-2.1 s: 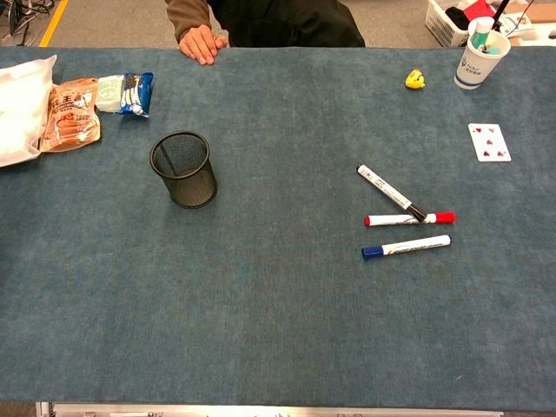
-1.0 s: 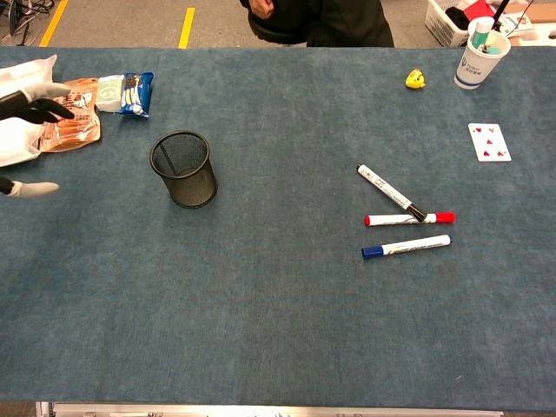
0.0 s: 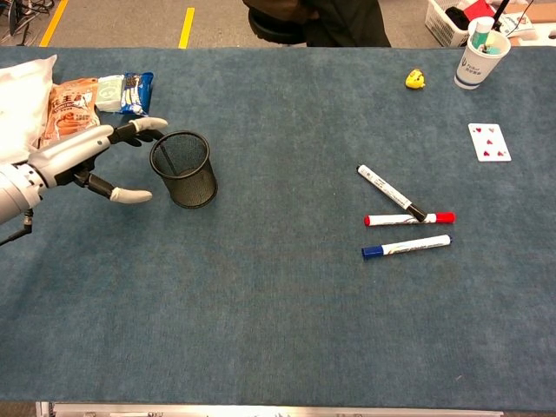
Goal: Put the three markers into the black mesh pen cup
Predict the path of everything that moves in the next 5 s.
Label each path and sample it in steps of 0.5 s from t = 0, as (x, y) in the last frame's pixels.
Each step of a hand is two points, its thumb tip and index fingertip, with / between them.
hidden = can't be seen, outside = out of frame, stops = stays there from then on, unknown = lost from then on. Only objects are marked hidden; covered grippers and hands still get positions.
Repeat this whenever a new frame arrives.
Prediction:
black mesh pen cup: (185, 170) (185, 170) (188, 171) (192, 172) (193, 171) (179, 157) (169, 152) (177, 158) (188, 166) (190, 170) (184, 170)
left robot hand: (152, 195)/(168, 124) (165, 194)/(177, 129) (180, 192)/(191, 130) (191, 193)/(201, 141) (198, 189)/(207, 153) (183, 185)/(197, 137) (173, 185)/(190, 129) (179, 190)/(199, 136) (189, 198)/(209, 146) (192, 200)/(210, 150) (186, 199)/(205, 149)
right robot hand: outside outside outside outside outside outside outside (506, 159)/(477, 129) (473, 188)/(441, 168) (448, 207)/(417, 194) (427, 208)/(398, 196)

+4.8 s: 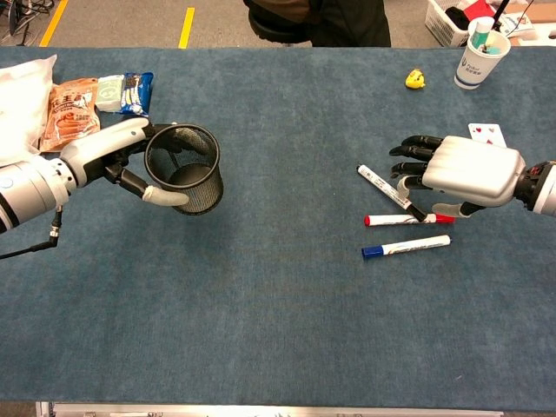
black mesh pen cup: (187, 170) (181, 169) (177, 169) (175, 169) (172, 169) (170, 167) (175, 162) (197, 156) (221, 159) (235, 146) (235, 141)
black-capped marker: (392, 193) (381, 195) (388, 194) (388, 194) (387, 194) (389, 191) (390, 171) (370, 105) (298, 57) (256, 77) (235, 133)
left robot hand: (189, 200)/(208, 150) (183, 197)/(202, 148) (179, 197)/(197, 148) (177, 197)/(195, 148) (174, 196)/(193, 148) (172, 194)/(191, 146) (176, 190)/(196, 142) (198, 183)/(217, 138) (222, 186)/(239, 142) (235, 174)/(253, 130) (237, 169)/(254, 124)
right robot hand: (433, 208)/(403, 197) (418, 207)/(389, 195) (407, 205)/(378, 194) (405, 209)/(380, 199) (400, 210)/(382, 202) (396, 208)/(385, 201) (394, 190)/(387, 182) (372, 110)/(367, 98) (303, 61)/(297, 41) (259, 79)/(253, 60) (235, 99)/(212, 66)

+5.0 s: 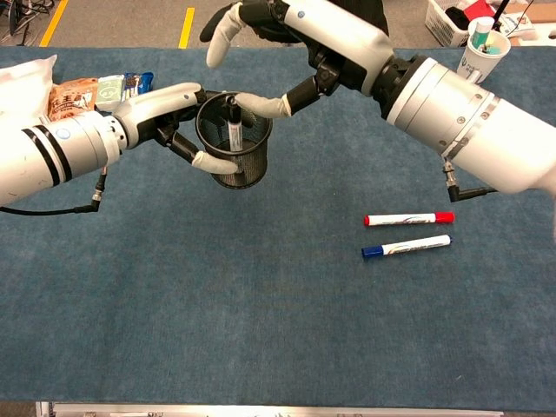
black mesh pen cup: (235, 141) (207, 124) (198, 137) (196, 144) (191, 146) (186, 145) (181, 144) (181, 142) (182, 142) (193, 144) (211, 144)
black-capped marker: (235, 133) (202, 132) (187, 144) (180, 148) (181, 135) (178, 133) (173, 132) (172, 129) (173, 130) (184, 133) (202, 133)
red-capped marker: (409, 219) (409, 219) (409, 219) (409, 219) (409, 219) (406, 220) (406, 219) (406, 216) (404, 195) (354, 104) (264, 47)
left robot hand: (237, 169)/(254, 124) (210, 152)/(226, 108) (200, 165)/(218, 120) (197, 173)/(216, 128) (193, 174)/(212, 128) (188, 173)/(208, 128) (183, 171)/(203, 126) (182, 169)/(202, 124) (183, 170)/(204, 125) (195, 173)/(215, 128) (214, 171)/(232, 128)
right robot hand: (235, 99)/(212, 66) (324, 57)/(317, 0) (414, 143)/(403, 112) (432, 201)/(420, 182) (403, 217)/(390, 200) (389, 225)/(377, 210) (383, 228)/(372, 213) (383, 228)/(375, 215) (382, 209)/(378, 199) (338, 104)/(336, 84) (249, 39)/(253, 9)

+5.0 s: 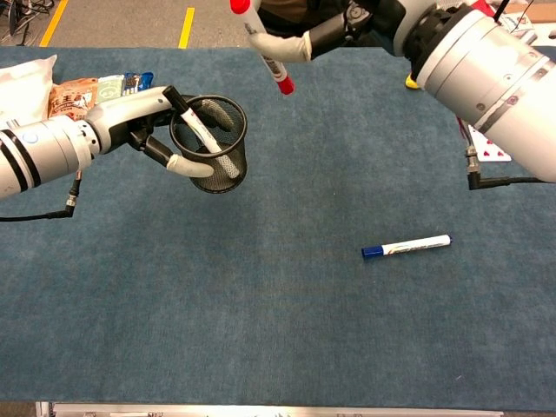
black mesh pen cup: (211, 144) (221, 145) (215, 142) (186, 135) (181, 138) (178, 141) stops
black-capped marker: (202, 133) (210, 133) (202, 131) (180, 121) (174, 125) (171, 128) stops
red-capped marker: (264, 47) (205, 55) (210, 129) (182, 140) (176, 144) (171, 147) stops
blue-capped marker: (407, 247) (407, 247) (407, 247) (407, 247) (407, 247) (407, 247) (407, 247) (406, 247) (404, 243) (404, 241) (397, 193)
left robot hand: (214, 171)/(232, 128) (222, 173)/(240, 129) (217, 169)/(235, 124) (190, 161)/(206, 119) (184, 165)/(202, 122) (180, 169)/(198, 124) stops
right robot hand: (249, 39)/(253, 9) (188, 44)/(190, 17) (183, 81)/(165, 45) (291, 74)/(280, 49) (364, 167)/(355, 150) (406, 235)/(397, 223) (400, 256)/(390, 243) (391, 257)/(382, 244) (387, 254)/(378, 243) (387, 253)/(379, 243) (377, 204)/(369, 193)

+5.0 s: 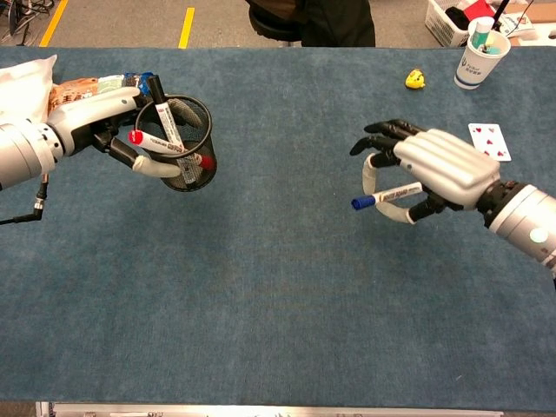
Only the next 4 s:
black mesh pen cup: (179, 143) (194, 147) (207, 148) (208, 148) (203, 150) (208, 167) (212, 180) (213, 187) (213, 188)
black-capped marker: (172, 129) (188, 134) (202, 135) (202, 136) (193, 135) (199, 152) (207, 166) (209, 174) (202, 175)
red-capped marker: (172, 149) (188, 154) (202, 155) (203, 154) (200, 156) (207, 174) (216, 186) (217, 190) (209, 193)
blue-capped marker: (397, 193) (307, 75) (212, 67) (180, 96) (194, 155) (200, 172) (208, 185) (210, 189) (205, 188)
left robot hand: (180, 171)/(199, 126) (195, 175)/(215, 129) (209, 176)/(229, 130) (210, 176)/(230, 130) (206, 178)/(224, 132) (210, 193)/(226, 149) (213, 202)/(227, 153) (193, 182)/(206, 118) (162, 154)/(175, 81)
right robot hand: (377, 204)/(369, 193) (300, 75)/(294, 54) (205, 65)/(197, 41) (167, 88)/(155, 54) (190, 106)/(166, 31) (277, 84)/(266, 12) (336, 67)/(336, 0) (377, 58)/(381, 0) (419, 55)/(426, 0)

